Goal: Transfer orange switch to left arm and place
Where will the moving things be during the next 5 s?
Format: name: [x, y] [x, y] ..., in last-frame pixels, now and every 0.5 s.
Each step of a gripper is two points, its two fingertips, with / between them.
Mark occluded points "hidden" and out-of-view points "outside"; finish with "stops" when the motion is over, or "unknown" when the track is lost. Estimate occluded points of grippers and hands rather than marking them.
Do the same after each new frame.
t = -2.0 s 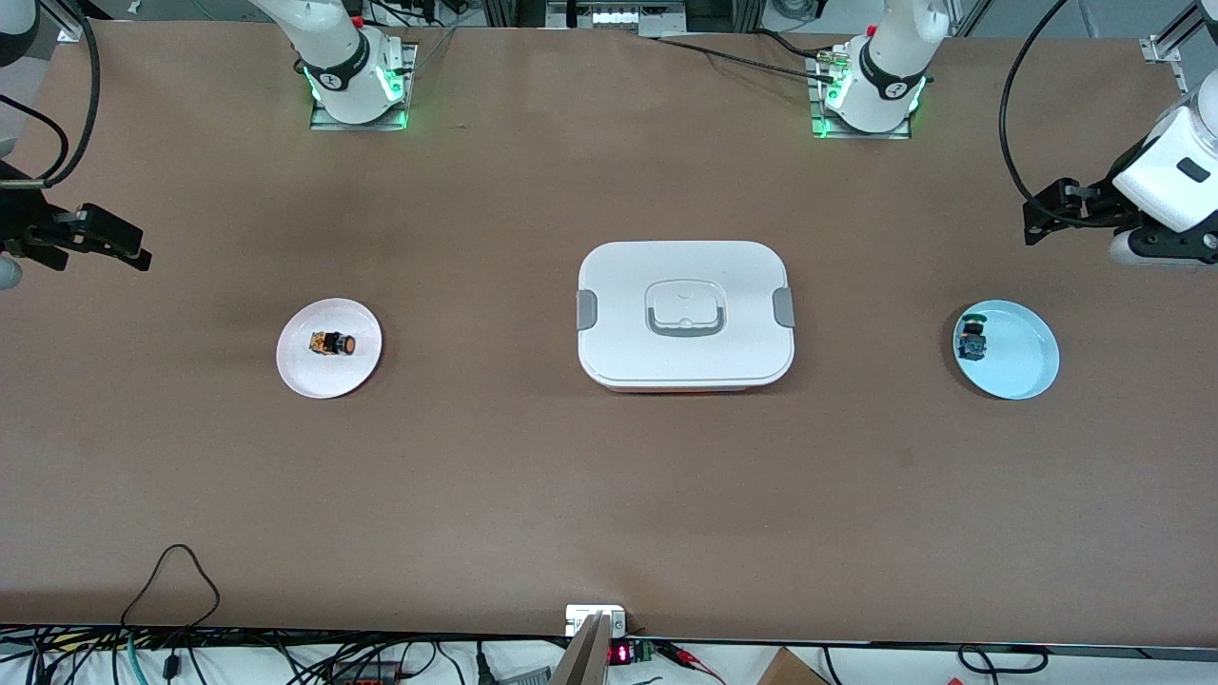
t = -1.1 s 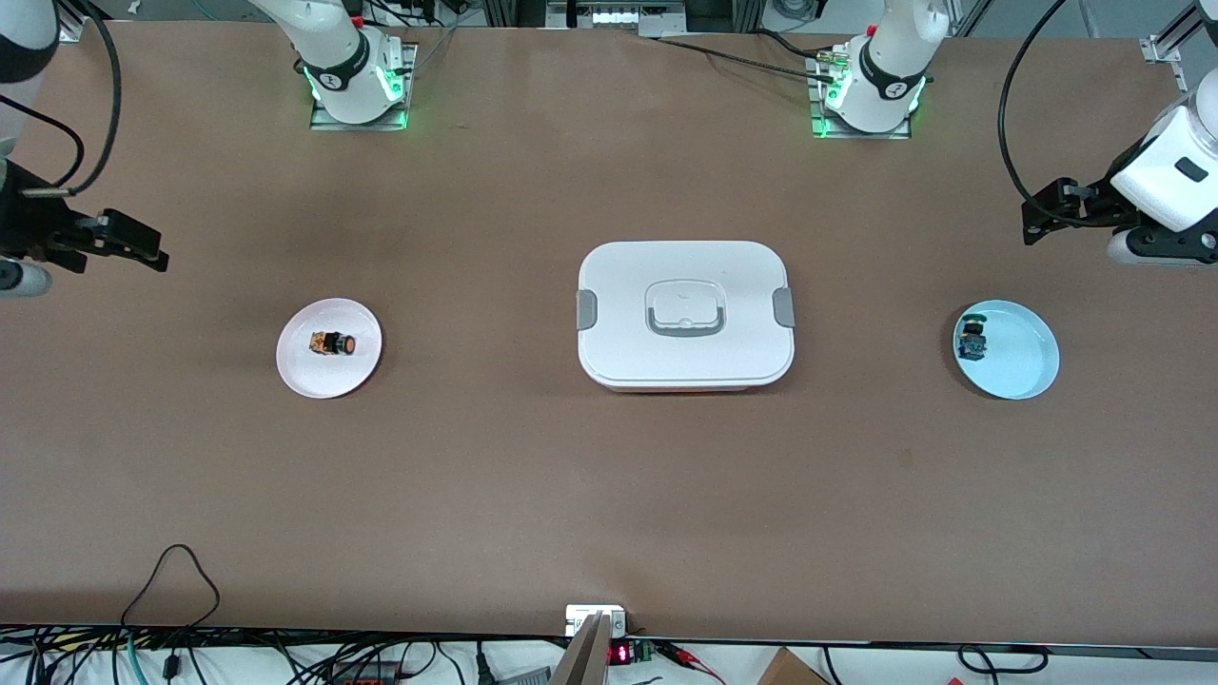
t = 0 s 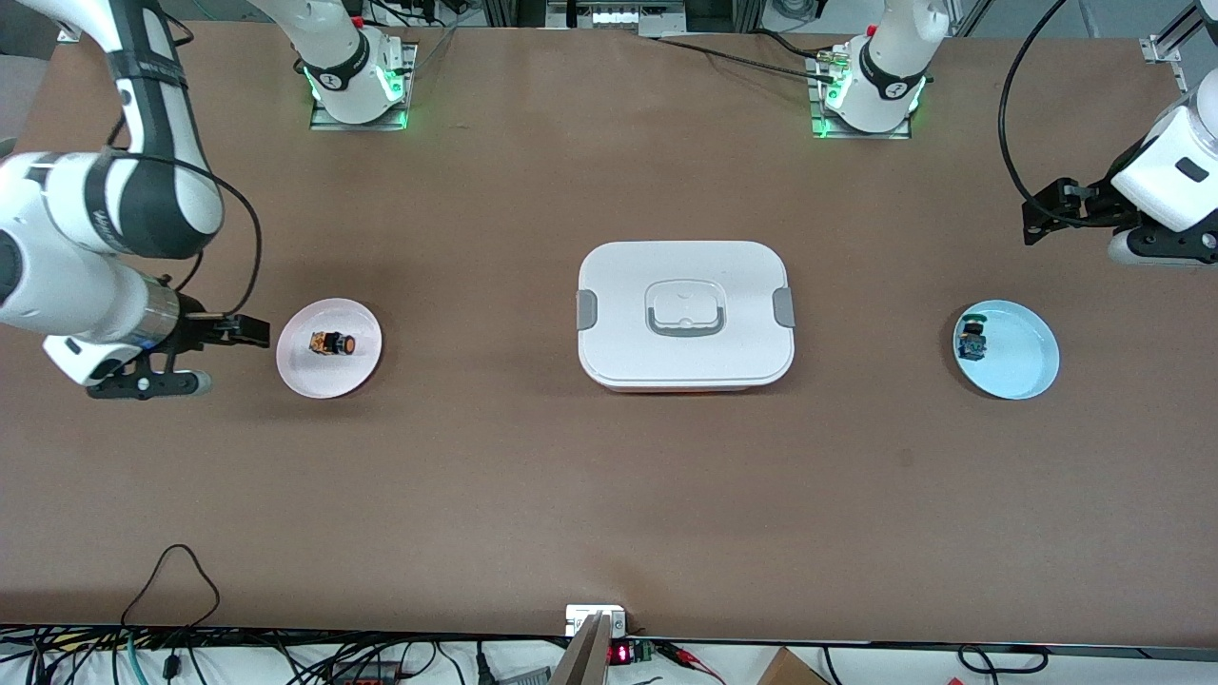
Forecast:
orange and black switch: [333, 342] [333, 342] [333, 342] [333, 342] [333, 342] [333, 342] [329, 342] [323, 342] [317, 342] [332, 342] [381, 317]
robot's right gripper: [213, 344]/[272, 341] [260, 344]/[313, 342] [285, 339]/[335, 337] [297, 343]/[345, 339] [308, 343]/[356, 340] [313, 344]/[360, 342] [319, 342]/[361, 341] [319, 343]/[354, 342] [297, 360]/[336, 349] [326, 361]/[363, 331] [380, 345]/[406, 296]

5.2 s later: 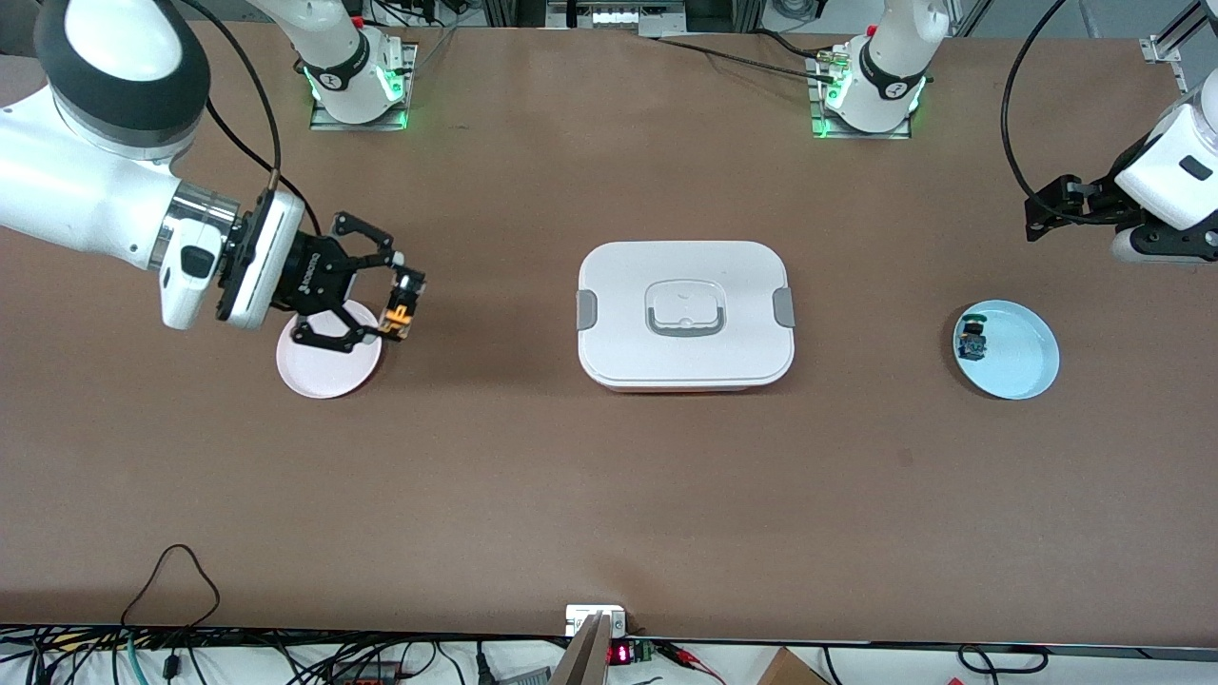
orange and black switch: [400, 306] [484, 251] [569, 227] [628, 224] [662, 225] [681, 226] stops
robot's left gripper: [1032, 234]/[1114, 237] [1032, 234]/[1114, 237] [1033, 234]/[1115, 237] [1033, 234]/[1115, 236] [1035, 234]/[1117, 236] [980, 216]/[1047, 225] [878, 201]/[906, 220] [770, 213]/[771, 243] [689, 216]/[697, 246] [673, 220]/[677, 234] [673, 221]/[677, 234]
robot's right gripper: [406, 333]/[426, 279] [506, 274]/[508, 216] [595, 251]/[590, 193] [658, 252]/[654, 196] [702, 250]/[698, 193] stops

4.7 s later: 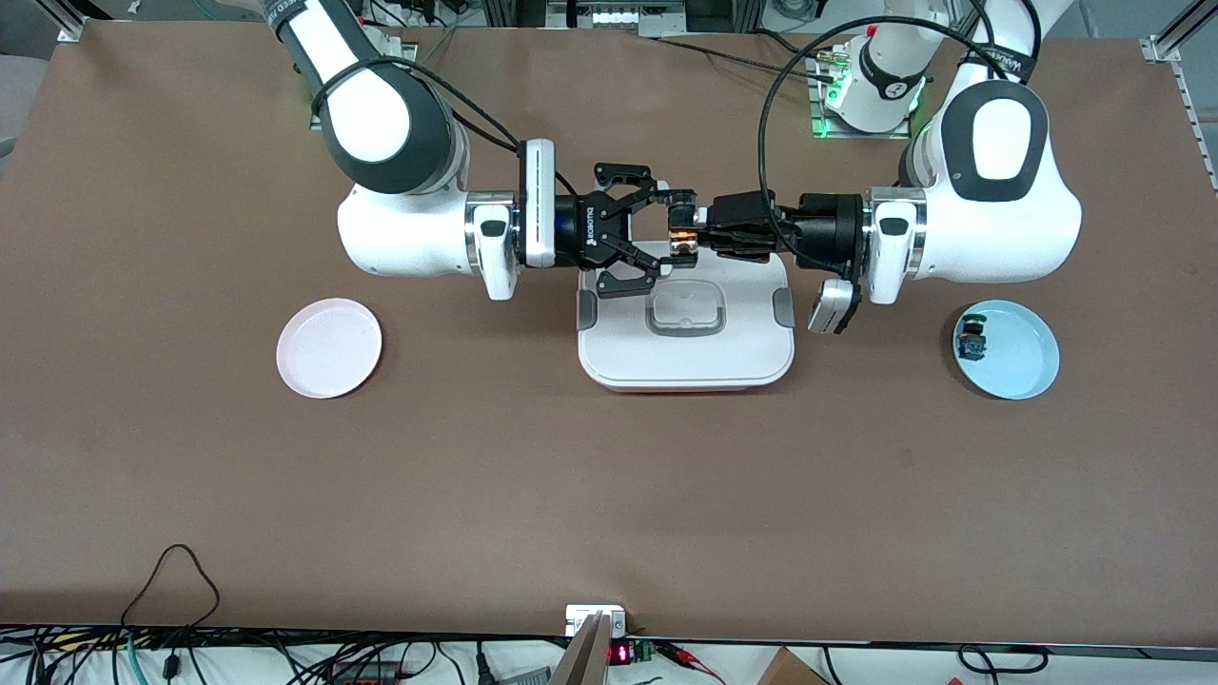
orange and black switch: [681, 226] [695, 231] [749, 247] [866, 279] [927, 297] hidden hidden [1022, 356] stops
robot's left gripper: [673, 220]/[677, 234] [676, 222]/[679, 236] [733, 236]/[740, 252] [858, 273]/[875, 291] [976, 307]/[987, 332] [1041, 350]/[1042, 373] [1025, 352]/[1025, 373] [1021, 341]/[1019, 373] [1068, 314]/[1071, 369] [1107, 266]/[1135, 327] [1053, 250]/[1109, 300]
robot's right gripper: [701, 252]/[698, 194] [692, 266]/[689, 187] [650, 306]/[655, 225] [558, 351]/[566, 274] [506, 326]/[522, 266] [455, 295]/[488, 261] [350, 284]/[402, 268] [182, 314]/[248, 298] [165, 296]/[233, 290] [155, 279]/[224, 274] [145, 272]/[215, 270]

